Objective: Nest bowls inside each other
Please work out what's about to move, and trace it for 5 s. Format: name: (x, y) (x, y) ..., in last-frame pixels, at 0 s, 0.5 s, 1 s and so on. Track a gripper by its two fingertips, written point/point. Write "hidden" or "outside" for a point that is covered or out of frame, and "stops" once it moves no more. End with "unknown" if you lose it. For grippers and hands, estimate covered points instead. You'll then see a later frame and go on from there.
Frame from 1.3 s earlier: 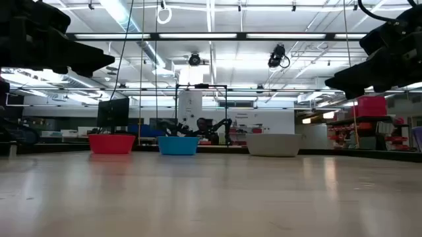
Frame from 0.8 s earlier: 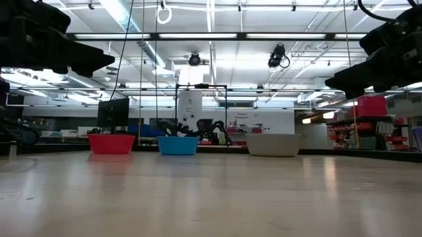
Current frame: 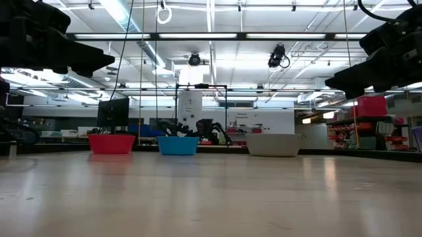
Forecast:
purple bowl: (420, 139) (420, 139) (420, 139) (420, 139) (420, 139) (420, 139) (420, 139) (420, 139) (420, 139) (346, 135) (285, 114)
robot's right gripper: (335, 80)/(326, 86) (335, 80)/(326, 86) (335, 80)/(326, 86) (328, 51)/(320, 58) (324, 95)/(321, 102) (352, 94)/(343, 108) outside/(410, 114) outside outside (394, 153)/(393, 153) (273, 106)/(273, 106)

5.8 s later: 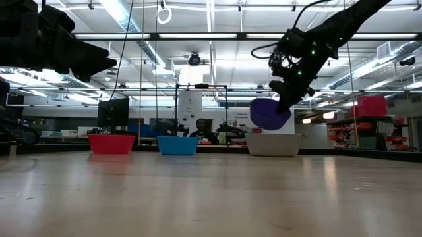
purple bowl: (270, 114) (276, 132) hidden hidden hidden hidden hidden hidden hidden hidden hidden
robot's left gripper: (116, 65)/(108, 57) (116, 65)/(108, 57) (116, 65)/(108, 57) (116, 67)/(108, 59) (118, 72)/(111, 65) (119, 71)/(112, 63) (120, 63)/(112, 53) stops
robot's right gripper: (278, 113)/(278, 113) (287, 135)/(287, 135) (283, 138)/(287, 138) (248, 108)/(254, 110) (205, 108)/(211, 114) (194, 118)/(201, 125) (166, 79)/(169, 91) (182, 109)/(189, 116) (194, 122)/(201, 128) (195, 128)/(202, 134) (199, 135)/(206, 140)

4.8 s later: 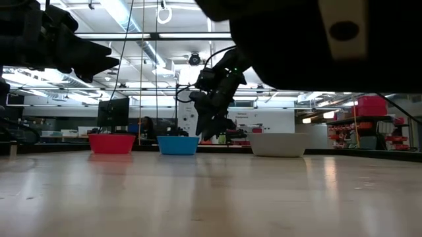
robot's left gripper: (119, 64)/(111, 54) (119, 64)/(111, 54) (119, 64)/(111, 54) (119, 64)/(111, 54) (119, 64)/(111, 54) (119, 64)/(111, 54) (120, 61)/(112, 50) (143, 76)/(141, 69) (177, 112)/(182, 111) (176, 113)/(181, 111) (173, 119)/(177, 118)
robot's right gripper: (198, 135)/(206, 140) (199, 135)/(206, 140) (200, 136)/(206, 140) (182, 117)/(188, 124) (201, 128)/(208, 134) (198, 129)/(205, 134) (204, 131)/(210, 136) (180, 56)/(183, 64) (210, 43)/(212, 49) (275, 39)/(272, 49) (310, 67)/(306, 73)

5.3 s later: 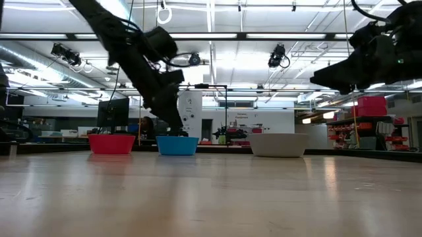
blue bowl: (177, 145) (177, 145) (204, 135) (247, 106) (270, 122) (273, 131) (272, 136) hidden hidden hidden hidden
robot's left gripper: (176, 128)/(181, 129) (185, 146)/(189, 147) (214, 130)/(215, 130) (258, 101)/(258, 101) (281, 117)/(282, 117) (278, 131)/(278, 131) (279, 134)/(281, 134) (275, 118)/(281, 118) (229, 89)/(231, 87) (157, 112)/(162, 112) (128, 125)/(135, 127)
robot's right gripper: (314, 76)/(310, 81) (317, 90)/(313, 94) (321, 96)/(316, 100) (320, 96)/(316, 100) (321, 97)/(316, 101) (320, 98)/(316, 101) (318, 96)/(315, 101) (319, 98)/(316, 103) stops

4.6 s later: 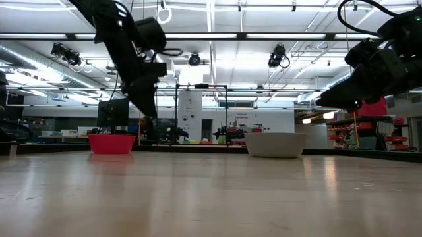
red bowl: (111, 144) (111, 144) (111, 144) (166, 125) (221, 107) (255, 117) (263, 127) (261, 130) stops
large beige bowl: (276, 145) (276, 145) (276, 145) (276, 145) (276, 145) (276, 145) (270, 145) (266, 145) stops
robot's left gripper: (149, 117)/(154, 118) (126, 129)/(133, 131) (128, 143)/(132, 146) (167, 135)/(167, 135) (234, 82)/(234, 82) (267, 112)/(267, 112) (267, 123)/(267, 123) (267, 125)/(268, 125) (262, 126)/(267, 127) (279, 106)/(284, 107) (284, 101)/(285, 101)

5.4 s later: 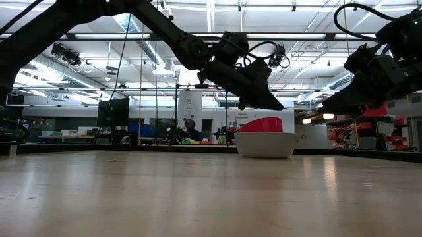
red bowl: (260, 131) (261, 139) stops
yellow bowl: hidden hidden hidden hidden hidden hidden hidden hidden (114, 84) (219, 79) (264, 101)
robot's left gripper: (283, 110)/(283, 110) (288, 102)/(288, 102) (227, 90)/(227, 90) (151, 68)/(151, 68) (11, 95)/(11, 95) outside outside outside (137, 97)/(136, 97) (231, 89)/(231, 89) (260, 103)/(260, 103)
robot's right gripper: (323, 106)/(319, 112) (323, 105)/(319, 111) (325, 106)/(321, 113) (320, 83)/(314, 91) (326, 94)/(319, 103) (326, 95)/(320, 106) (327, 97)/(321, 107) (327, 99)/(321, 109) (328, 101)/(322, 110) stops

